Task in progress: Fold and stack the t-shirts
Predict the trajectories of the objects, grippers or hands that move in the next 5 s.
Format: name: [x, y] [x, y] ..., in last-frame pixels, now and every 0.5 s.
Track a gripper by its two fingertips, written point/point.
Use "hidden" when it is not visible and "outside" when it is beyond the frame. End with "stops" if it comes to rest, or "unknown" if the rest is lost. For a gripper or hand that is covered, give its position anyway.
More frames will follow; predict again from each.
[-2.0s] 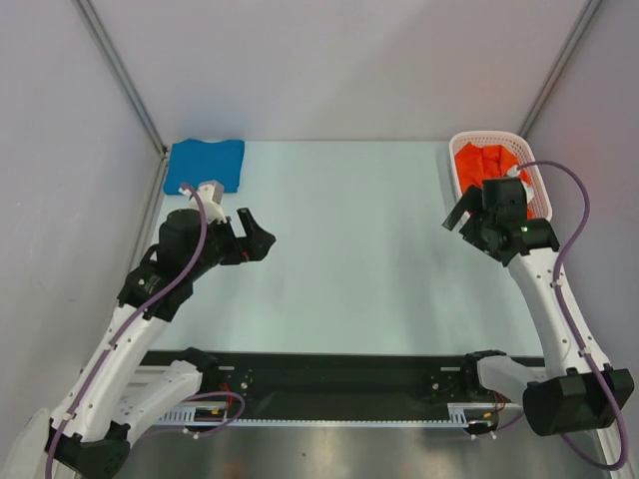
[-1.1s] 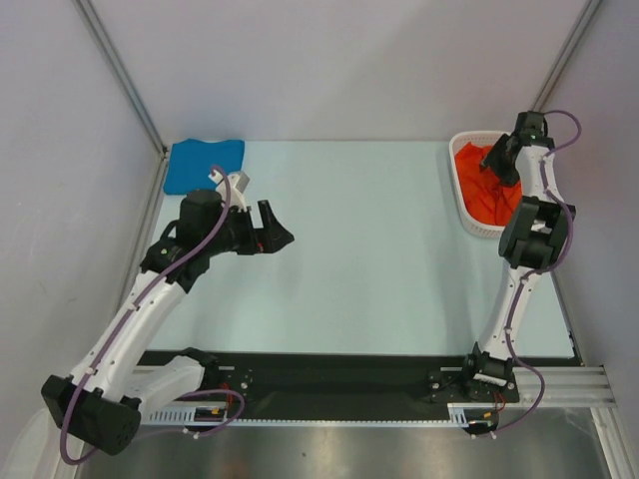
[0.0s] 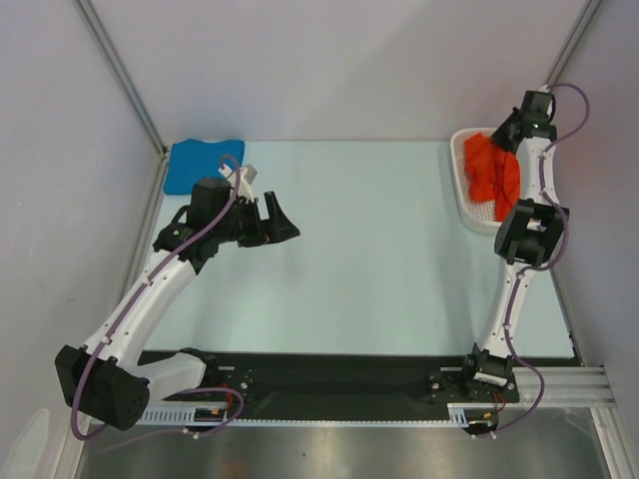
orange t-shirt: [497, 175] [534, 83] [487, 148] [405, 263] [355, 301] [355, 301] [355, 301] [343, 285] [330, 277] [321, 284] [328, 253]
robot's left gripper: [272, 235]/[298, 231] [259, 236]/[285, 236] [242, 246]/[273, 247] [197, 241]/[233, 240] [254, 262]/[282, 264] [291, 297]/[320, 305] [301, 293]/[323, 302] [296, 293]/[296, 293] [278, 258]/[278, 258] [278, 218]/[278, 218] [273, 185]/[273, 185]
robot's right gripper: [495, 141]/[495, 141] outside [576, 8]/[576, 8] [299, 183]/[319, 186] [368, 264]/[388, 269] [384, 335]/[405, 340] [389, 333]/[406, 339] [382, 309]/[385, 310] [365, 294]/[366, 294] [352, 314]/[353, 314] [365, 268]/[366, 269]

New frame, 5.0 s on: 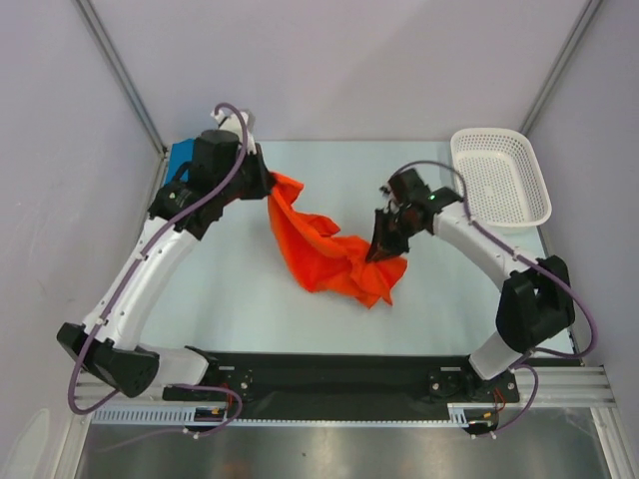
orange t-shirt: [329, 250] [357, 161] [327, 224] [320, 240] [319, 242] [318, 242] [318, 242] [318, 242] [319, 242] [327, 241] [355, 208]
robot's left gripper: [273, 178]/[273, 178] [279, 100]/[279, 100] [263, 269]/[263, 269] [249, 279]/[266, 274] [233, 264]/[254, 258] [251, 276]/[263, 274] [274, 295]/[283, 297] [276, 302]/[286, 305] [283, 304]/[284, 304] [277, 230]/[277, 230] [224, 122]/[224, 122]
robot's right gripper: [369, 259]/[370, 260] [400, 165]/[405, 166] [391, 255]/[413, 262] [376, 291]/[385, 294] [376, 291]/[386, 295] [373, 295]/[380, 298] [371, 296]/[375, 298] [373, 297]/[374, 297] [376, 296]/[376, 296] [394, 266]/[394, 266] [446, 155]/[446, 155]

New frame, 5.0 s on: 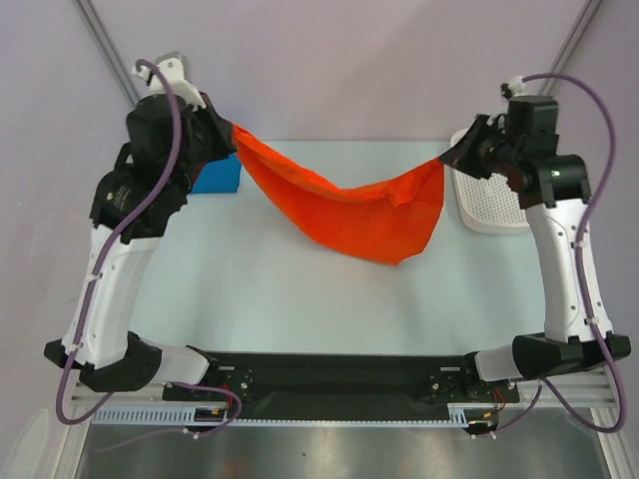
orange t-shirt: [355, 208] [339, 208] [336, 233] [345, 241] [352, 249] [355, 258] [357, 268] [358, 239] [359, 208] [355, 239] [347, 270]
robot's left gripper: [228, 123]/[228, 123] [125, 122]/[125, 122] [138, 122]/[138, 122] [130, 143]/[130, 143] [110, 180]/[110, 180] [224, 178]/[224, 178] [248, 202]/[248, 202] [236, 154]/[236, 154] [151, 176]/[151, 176] [121, 214]/[121, 214] [245, 194]/[245, 194]
robot's right gripper: [442, 158]/[442, 158] [523, 133]/[523, 133] [528, 125]/[528, 125] [559, 153]/[559, 153] [587, 191]/[587, 191] [471, 130]/[471, 130] [430, 166]/[430, 166] [436, 129]/[436, 129] [530, 166]/[530, 166] [511, 185]/[511, 185] [434, 164]/[434, 164]

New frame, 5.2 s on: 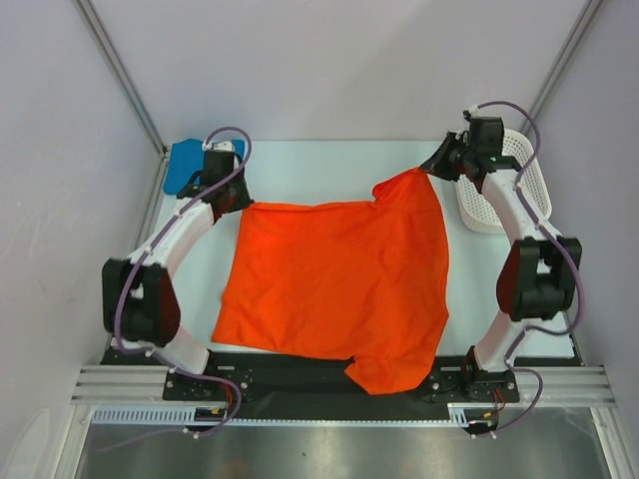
orange t-shirt: [344, 280] [343, 270] [341, 266] [339, 271] [337, 276] [337, 278] stops
robot's left gripper: [246, 201]/[246, 201] [247, 184]/[247, 184] [243, 186]/[243, 186] [244, 198]/[244, 198] [234, 208]/[234, 208] [233, 220]/[233, 220] [235, 234]/[235, 234] [234, 237]/[234, 237] [233, 237]/[233, 237] [233, 238]/[233, 238] [222, 238]/[237, 232]
robot's right gripper: [422, 168]/[422, 168] [418, 154]/[418, 154] [416, 163]/[416, 163] [414, 188]/[414, 188] [418, 218]/[418, 218] [426, 242]/[426, 242] [425, 251]/[425, 251] [424, 263]/[424, 263] [425, 260]/[425, 260] [424, 275]/[424, 275] [423, 260]/[435, 268]

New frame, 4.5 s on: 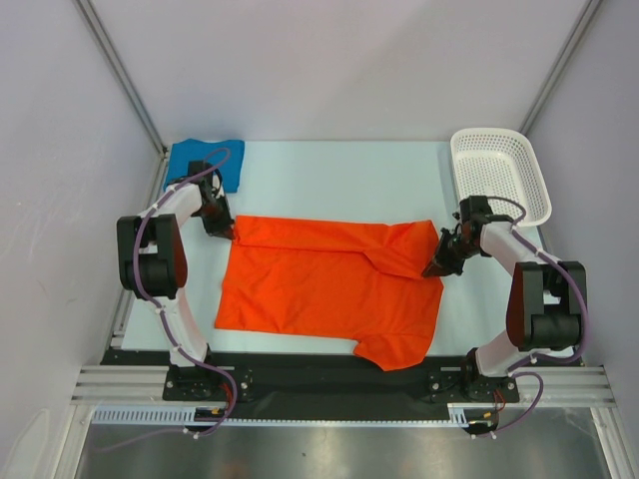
robot's left gripper: [233, 238]/[233, 238] [221, 236]/[237, 230] [246, 201]/[248, 200] [253, 216]/[254, 216] [252, 219]/[252, 219] [249, 217]/[256, 214] [248, 219]/[258, 215] [259, 241]/[268, 239] [253, 243]/[264, 240] stops
robot's right gripper: [424, 274]/[424, 274] [424, 254]/[437, 263] [431, 213]/[439, 220] [429, 216]/[434, 221] [438, 223]/[438, 223] [441, 220]/[449, 225] [385, 228]/[401, 232] [364, 267]/[379, 264] [366, 264]/[377, 258] [372, 254]/[377, 251] [369, 255]/[369, 254]

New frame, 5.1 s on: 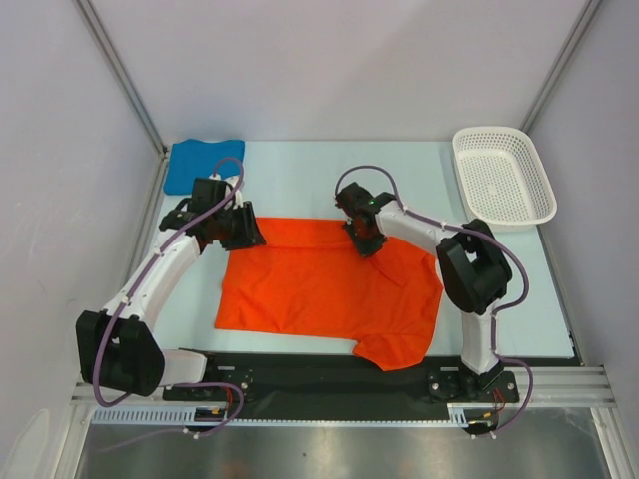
orange t-shirt: [337, 282] [337, 282] [337, 282] [337, 282] [337, 282] [337, 282] [337, 282] [337, 282] [334, 276] [330, 271] [330, 271]
robot's left gripper: [253, 245]/[264, 242] [255, 245]/[266, 243] [258, 243]/[269, 241] [258, 244]/[269, 241] [258, 243]/[269, 241] [250, 246]/[264, 243] [245, 258]/[259, 254] [251, 244]/[254, 244] [250, 235]/[252, 235] [247, 225]/[252, 224] [230, 223]/[242, 219]
robot's right gripper: [368, 256]/[369, 255] [372, 262]/[383, 260] [401, 284]/[406, 284] [401, 282]/[408, 285] [402, 283]/[402, 283] [403, 281]/[418, 287] [398, 272]/[420, 275] [399, 256]/[413, 257] [396, 245]/[409, 245] [387, 236]/[402, 236] [386, 240]/[405, 244]

